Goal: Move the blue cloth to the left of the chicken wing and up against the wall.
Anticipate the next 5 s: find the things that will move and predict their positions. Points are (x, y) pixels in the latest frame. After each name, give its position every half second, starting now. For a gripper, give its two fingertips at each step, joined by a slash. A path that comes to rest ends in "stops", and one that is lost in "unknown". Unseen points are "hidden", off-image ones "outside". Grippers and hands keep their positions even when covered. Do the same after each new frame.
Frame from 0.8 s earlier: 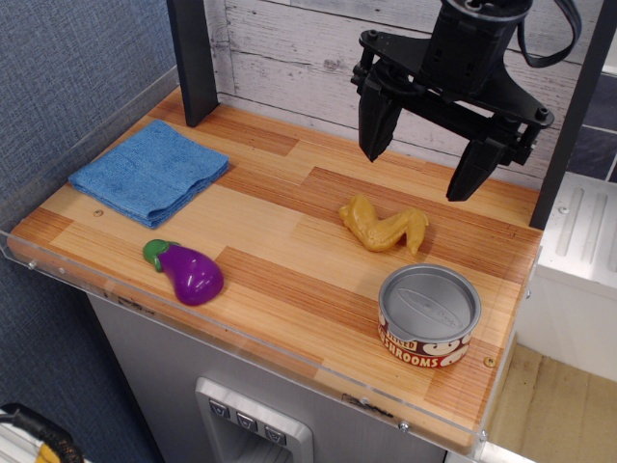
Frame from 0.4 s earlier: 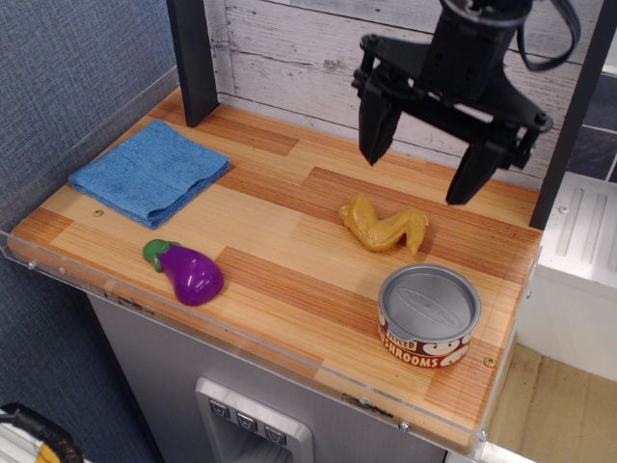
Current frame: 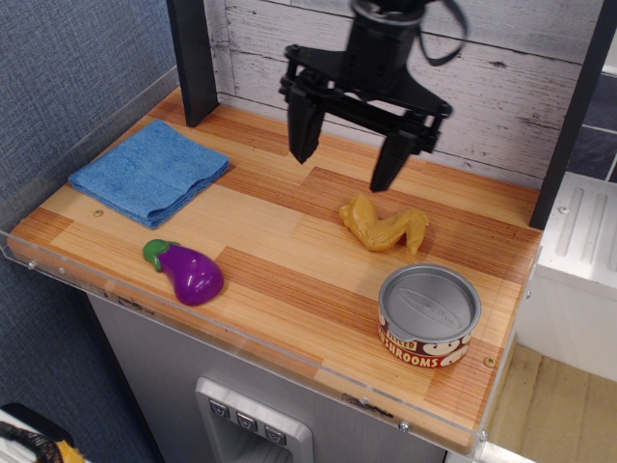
blue cloth: (150, 172) (150, 172) (150, 172) (150, 172) (158, 174) (180, 170) (254, 170) (281, 165) (300, 166) (309, 166) (314, 171)
black robot gripper: (301, 161)/(377, 191) (195, 157)/(256, 173) (148, 155)/(179, 161) (144, 171)/(158, 174) (163, 185)/(173, 187) (188, 183)/(198, 185) (260, 183)/(270, 185) (289, 177)/(299, 178) (308, 177)/(318, 178) (320, 177)/(329, 178) (315, 180)/(335, 180)

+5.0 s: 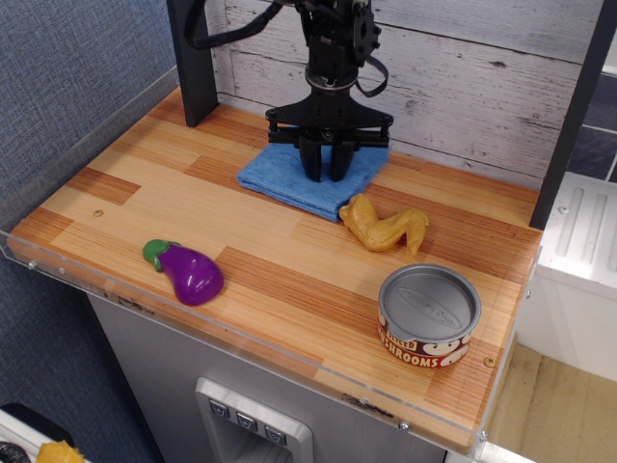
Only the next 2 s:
blue cloth: (314, 171) (328, 170) stops
toy chicken wing: (384, 227) (402, 232) stops
black robot gripper: (315, 180)/(335, 180) (293, 159)/(348, 154) (277, 139)/(343, 134) (262, 146)/(340, 147) (169, 180)/(265, 176)

